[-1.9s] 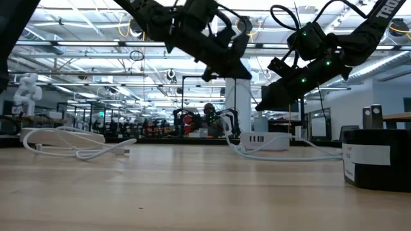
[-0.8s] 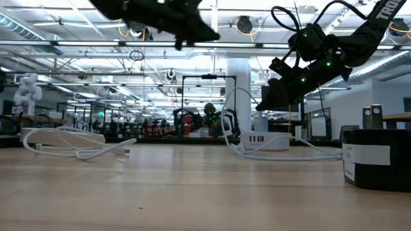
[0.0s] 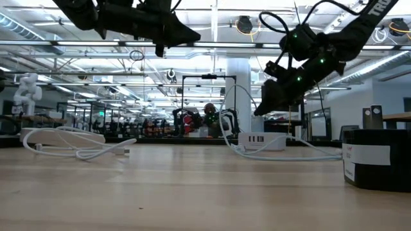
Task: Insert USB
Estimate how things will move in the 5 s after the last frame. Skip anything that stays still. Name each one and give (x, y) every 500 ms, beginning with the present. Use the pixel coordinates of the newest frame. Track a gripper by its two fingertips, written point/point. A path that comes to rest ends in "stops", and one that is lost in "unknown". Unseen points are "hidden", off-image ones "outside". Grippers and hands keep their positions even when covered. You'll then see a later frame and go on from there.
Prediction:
small white USB power hub: (262, 141) (262, 141) (259, 141) (288, 141) (304, 141) (311, 141) stops
white charger plug: (258, 124) (258, 124) (256, 124) (282, 125) (294, 126) (299, 126) stops
white charger cable: (265, 136) (265, 136) (265, 137) (280, 140) (285, 139) (286, 139) (288, 137) (291, 135) stops
robot's left gripper: (198, 36)/(198, 35) (196, 32)/(196, 32) (189, 36)/(189, 36) (185, 48)/(185, 48) (179, 62)/(179, 62) (173, 67)/(173, 67) (165, 73)/(165, 73) (151, 77)/(151, 77) (101, 113)/(101, 113) (68, 124)/(68, 124) (124, 139)/(124, 139)
robot's right gripper: (254, 114)/(259, 115) (258, 92)/(264, 95) (269, 138)/(270, 137) (302, 137)/(302, 137) (307, 114)/(307, 114) (291, 123)/(291, 123) (301, 141)/(301, 141) (289, 111)/(289, 111) (289, 92)/(289, 92) (289, 89)/(289, 89) (288, 81)/(288, 81)

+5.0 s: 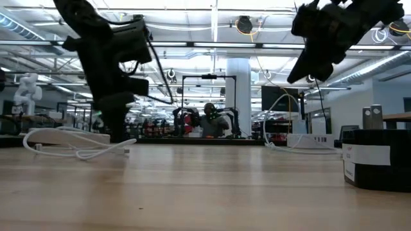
black power adapter: (380, 158) (380, 158) (380, 158) (375, 158) (334, 148) (281, 140) (246, 143) (234, 144) (237, 144) (239, 136) (240, 112)
robot's left gripper: (124, 139)/(124, 139) (158, 95)/(158, 95) (149, 102)/(149, 102) (147, 105)/(147, 105) (147, 106)/(147, 106) (154, 98)/(154, 98) (134, 101)/(134, 101) (104, 105)/(104, 105) (81, 107)/(81, 107) (81, 128)/(81, 128) (131, 139)/(131, 139)
robot's right gripper: (288, 81)/(288, 81) (348, 64)/(344, 69) (375, 87)/(373, 88) (374, 85)/(349, 105) (345, 120)/(344, 121) (243, 125)/(243, 125) (249, 142)/(250, 141) (226, 115)/(234, 119) (227, 146)/(235, 146) (231, 146)/(233, 145) (230, 109)/(232, 110)

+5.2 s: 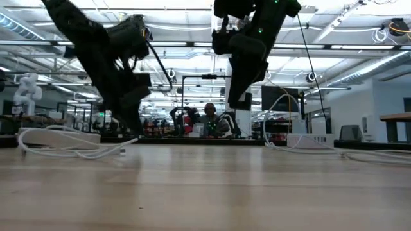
black power adapter: (241, 101) (234, 98) (242, 111) (254, 127) (240, 140) (235, 144) stops
long white power strip: (60, 138) (60, 138) (60, 138) (60, 138) (60, 138) (60, 138) (74, 140) (119, 142) (141, 142) (153, 143) (163, 143)
robot's left gripper: (140, 131)/(140, 131) (66, 117)/(66, 117) (122, 148)/(122, 148) (151, 111)/(151, 111) (75, 106)/(75, 106) (53, 119)/(53, 119) (64, 132)/(64, 132) (118, 137)/(118, 137) (137, 142)/(137, 142) (140, 138)/(140, 138) (108, 114)/(108, 114)
robot's right gripper: (230, 102)/(231, 103) (223, 98)/(225, 99) (232, 101)/(232, 103) (252, 124)/(253, 125) (225, 138)/(227, 138) (225, 113)/(226, 116) (235, 116)/(234, 117) (243, 109)/(243, 109) (172, 118)/(172, 118) (174, 145)/(174, 145) (194, 151)/(194, 151)

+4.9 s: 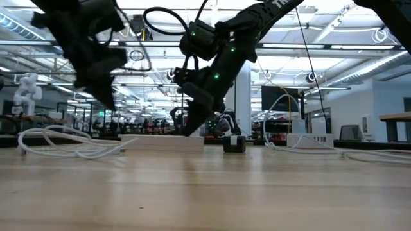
black power adapter: (234, 144) (234, 144) (234, 144) (236, 144) (242, 144) (256, 144) (258, 144) (259, 144) (264, 144) stops
long white power strip: (162, 143) (173, 143) (180, 144) (186, 143) (190, 143) stops
robot's left gripper: (115, 110)/(115, 110) (123, 136)/(123, 136) (140, 141)/(140, 141) (148, 139)/(148, 139) stops
robot's right gripper: (193, 152)/(193, 152) (204, 147)/(204, 147) (206, 142)/(206, 142) (221, 121)/(221, 121) (230, 130)/(236, 132) (244, 136)/(247, 136) (264, 129)/(255, 128) (260, 133)/(247, 131) (258, 144)/(251, 143) (257, 128)/(255, 128) (278, 125)/(280, 124)

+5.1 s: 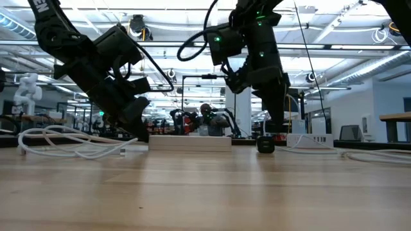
black power adapter: (266, 144) (266, 144) (266, 144) (265, 144) (263, 144) (263, 144) (260, 144) (208, 119) (199, 112) (202, 121) (195, 145)
long white power strip: (190, 143) (190, 143) (190, 143) (190, 143) (189, 143) (189, 143) (189, 143) (190, 143) (193, 144) (193, 145) (141, 146)
coiled white USB cable: (75, 144) (75, 144) (75, 144) (75, 144) (75, 144) (75, 144) (75, 144) (75, 144) (75, 144) (75, 144) (27, 144)
robot's right gripper: (279, 125)/(282, 124) (301, 126)/(304, 123) (283, 125)/(282, 124) (273, 117)/(259, 111) (273, 139)/(251, 131) (274, 152)/(252, 145) (266, 151)/(256, 147) (200, 121)/(198, 119) (192, 110)/(191, 111) (203, 131)/(201, 134) (186, 143)/(183, 147)

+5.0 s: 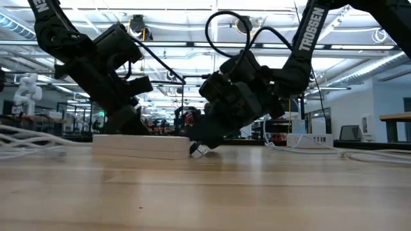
black power adapter: (195, 145) (188, 129) (190, 133) (189, 120) (189, 111) (191, 114) (187, 115) (169, 122) (159, 138) (152, 137) (165, 122)
long white power strip: (141, 146) (99, 144) (99, 144) (92, 145) (86, 146) (92, 145) (117, 144) (116, 143) (116, 142) (118, 137) (140, 138)
coiled white USB cable: (27, 144) (19, 145) stops
robot's left gripper: (151, 138)/(151, 138) (154, 123)/(154, 123) (76, 127)/(76, 127) (89, 147)/(89, 147) (103, 128)/(103, 128) (33, 130)/(33, 130) (77, 143)/(77, 143) (63, 136)/(63, 136) (48, 147)/(48, 147) (99, 143)/(99, 143) (111, 147)/(111, 147)
robot's right gripper: (186, 143)/(183, 147) (182, 123)/(179, 127) (185, 129)/(182, 133) (186, 128)/(182, 132) (185, 105)/(181, 109) (188, 110)/(184, 114) (184, 108)/(180, 112) (160, 129)/(162, 129) (151, 142)/(154, 141) (139, 145)/(140, 145) (175, 137)/(176, 136)

